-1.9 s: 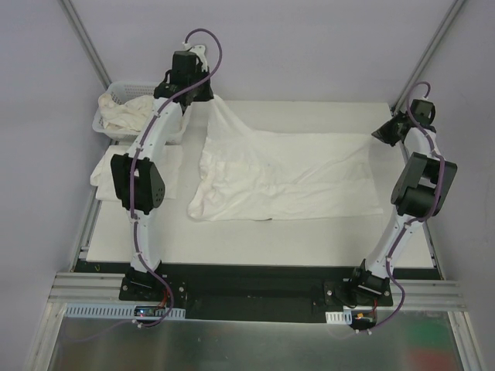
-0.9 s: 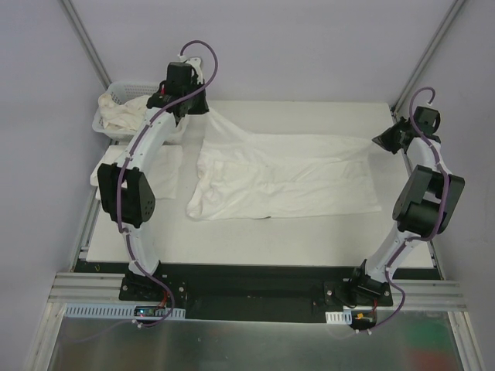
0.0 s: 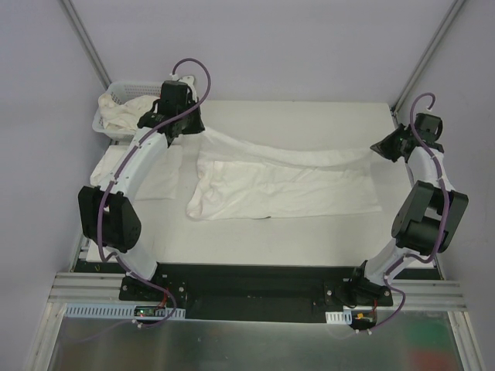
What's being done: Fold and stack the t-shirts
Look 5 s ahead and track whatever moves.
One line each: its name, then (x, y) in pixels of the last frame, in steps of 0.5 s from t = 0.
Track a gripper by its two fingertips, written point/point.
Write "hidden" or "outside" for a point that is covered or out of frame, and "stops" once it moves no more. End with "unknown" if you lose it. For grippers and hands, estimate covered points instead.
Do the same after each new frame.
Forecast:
white t-shirt: (278, 179) (280, 183) (282, 187) (281, 189) (281, 190) (280, 191) stops
robot's left gripper: (202, 127)/(203, 127) (203, 142)/(204, 142) (208, 155)/(209, 155) (205, 167)/(206, 167) (206, 181)/(207, 181) (203, 197)/(204, 197) (201, 201)/(202, 201) (197, 195)/(199, 195) (190, 200)/(201, 199) (192, 189)/(201, 187) (191, 183)/(200, 181)
robot's right gripper: (373, 147)/(373, 147) (373, 152)/(373, 152) (374, 159)/(374, 159) (370, 171)/(370, 171) (373, 183)/(373, 183) (372, 192)/(374, 194) (364, 173)/(367, 175) (320, 168)/(322, 170) (298, 160)/(301, 162) (283, 164)/(286, 166) (274, 176)/(277, 178)

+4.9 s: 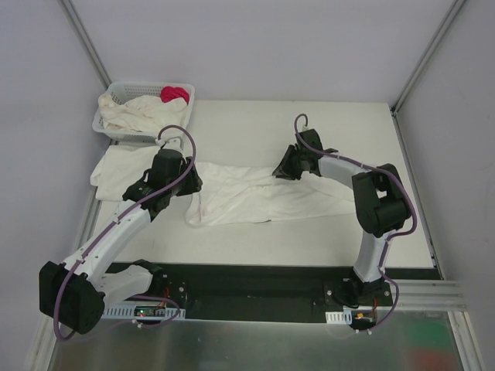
robot's right gripper: (274, 174)/(277, 176) (275, 191)/(278, 193) (275, 179)/(278, 181) (237, 175)/(240, 176) (235, 183)/(240, 184) (232, 185)/(236, 186) (234, 185)/(234, 185) (243, 195)/(243, 195) (252, 209)/(253, 209) (260, 205)/(262, 205) (250, 201)/(251, 201)

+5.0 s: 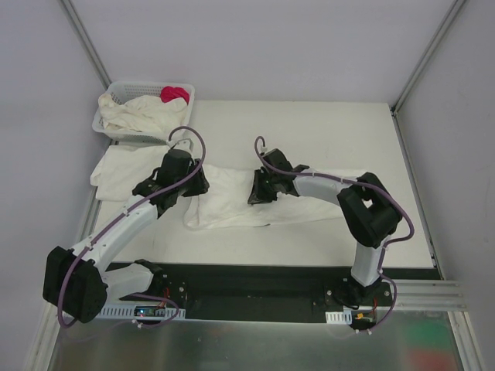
robot's left gripper: (199, 185)/(208, 184) (202, 189)/(210, 188) (211, 194)/(217, 194) (215, 192)/(219, 192) (216, 192)/(216, 192) (219, 167)/(220, 167) (224, 157)/(225, 157) (226, 135)/(227, 134) (221, 142)/(222, 142) (213, 171)/(214, 171) (218, 169)/(218, 169)
robot's right gripper: (249, 202)/(251, 202) (255, 206)/(257, 206) (291, 167)/(293, 168) (303, 182)/(305, 183) (309, 178)/(310, 180) (310, 180)/(311, 181) (311, 192)/(312, 193) (298, 209)/(300, 210) (310, 166)/(312, 168) (309, 175)/(311, 176) (308, 183)/(310, 185)

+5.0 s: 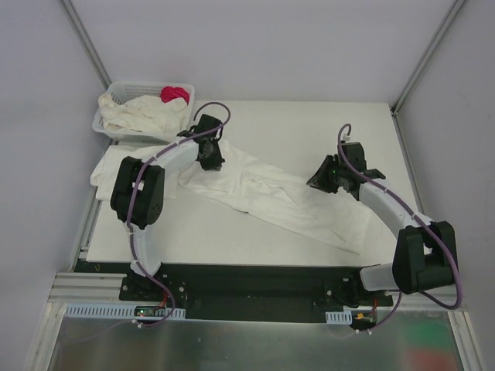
white t-shirt: (274, 196) (271, 197) (267, 194) (270, 185) (273, 182) (276, 184) (279, 185) (277, 185) (273, 185) (269, 185) (267, 184)
robot's left gripper: (218, 169)/(219, 169) (210, 172)/(213, 171) (202, 171)/(205, 170) (213, 150)/(215, 150) (225, 149)/(227, 149) (229, 149)/(231, 149) (229, 145)/(231, 145) (225, 141)/(227, 141) (223, 140)/(226, 140) (220, 118)/(223, 118) (216, 120)/(219, 119)
robot's right gripper: (308, 183)/(311, 184) (311, 180)/(313, 182) (312, 176)/(314, 178) (316, 170)/(318, 172) (324, 181)/(328, 183) (320, 185)/(324, 187) (301, 199)/(306, 201) (299, 206)/(303, 208) (289, 213)/(294, 215) (273, 212)/(277, 213) (234, 203)/(239, 203)

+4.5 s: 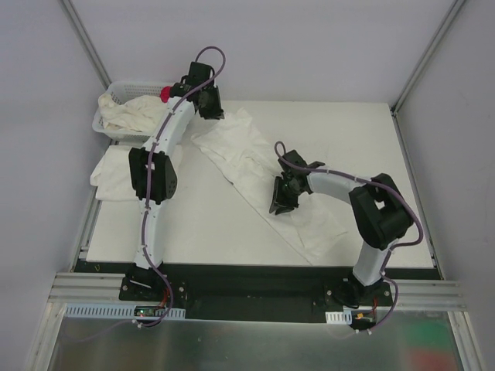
white t-shirt: (269, 185) (266, 184) (264, 184) (262, 184) (262, 184) (263, 184) (271, 187) (282, 191) (291, 195) stops
robot's left gripper: (220, 118)/(223, 117) (215, 120)/(219, 119) (214, 131)/(217, 130) (214, 128)/(217, 128) (214, 128)/(217, 128) (214, 128)/(217, 128) (216, 129)/(219, 129) (221, 130)/(224, 130) stops
robot's right gripper: (271, 212)/(276, 213) (233, 202)/(238, 203) (283, 157)/(288, 159) (288, 168)/(295, 172) (278, 174)/(286, 177) (281, 177)/(281, 177) (310, 185)/(310, 185) (316, 191)/(319, 192) (310, 134)/(316, 139) (301, 135)/(307, 139) (285, 142)/(292, 146)

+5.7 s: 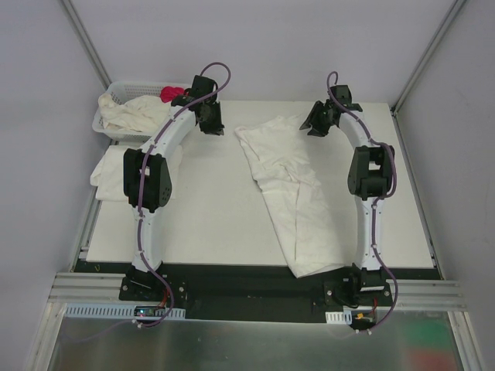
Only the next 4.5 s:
white t-shirt: (292, 193) (292, 193) (292, 193) (293, 192) (302, 185) (310, 178) stops
robot's left gripper: (221, 134)/(223, 133) (221, 134)/(223, 133) (221, 134)/(224, 134) (222, 135)/(224, 134) (221, 138)/(224, 138) (221, 141)/(223, 141) (245, 148)/(248, 147) (274, 172)/(276, 171) (278, 178)/(280, 178) (267, 196)/(269, 196)
robot's right gripper: (302, 129)/(309, 134) (305, 136)/(312, 141) (294, 137)/(301, 141) (294, 137)/(294, 137) (315, 131)/(315, 131) (335, 129)/(337, 131) (354, 129)/(357, 132) (339, 145)/(343, 149) (339, 145)/(342, 148) (332, 167)/(337, 171)

